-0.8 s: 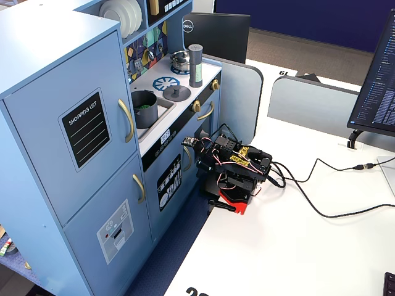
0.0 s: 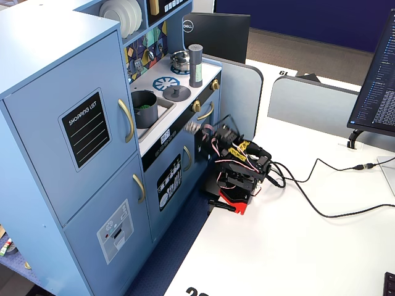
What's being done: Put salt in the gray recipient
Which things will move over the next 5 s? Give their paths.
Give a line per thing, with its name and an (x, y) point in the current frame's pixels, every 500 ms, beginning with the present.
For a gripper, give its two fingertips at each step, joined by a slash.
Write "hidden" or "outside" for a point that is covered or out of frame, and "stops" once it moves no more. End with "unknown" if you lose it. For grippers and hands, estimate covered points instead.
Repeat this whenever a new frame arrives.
gray salt shaker: (196, 66) (196, 66) (196, 66) (196, 66) (196, 66) (182, 65) (161, 70) (145, 74) (140, 73) (138, 72) (138, 76)
black robot gripper: (198, 152)/(201, 150) (199, 94)/(203, 93) (188, 74)/(203, 72) (183, 69)/(200, 66) (183, 64)/(199, 62) (172, 58)/(185, 60) (151, 59)/(162, 68) (135, 60)/(142, 76) (133, 60)/(135, 78) (135, 60)/(132, 78) (137, 65)/(132, 81)

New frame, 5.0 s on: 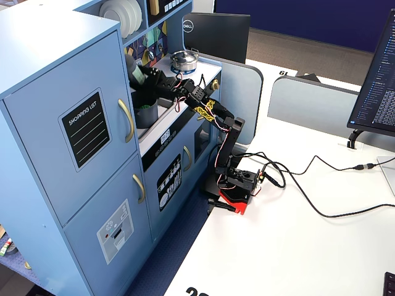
gray salt shaker: (138, 76) (139, 82) (164, 56) (189, 54) (198, 62) (197, 64) stops
black robot gripper: (137, 65)/(132, 81) (138, 74)/(131, 89) (157, 46)/(165, 56) (179, 47)/(192, 50) (187, 57)/(200, 56) (186, 59)/(200, 59) (186, 60)/(199, 60) (175, 67)/(200, 62) (195, 89)/(203, 88) (196, 122)/(202, 121) (197, 156)/(201, 155)

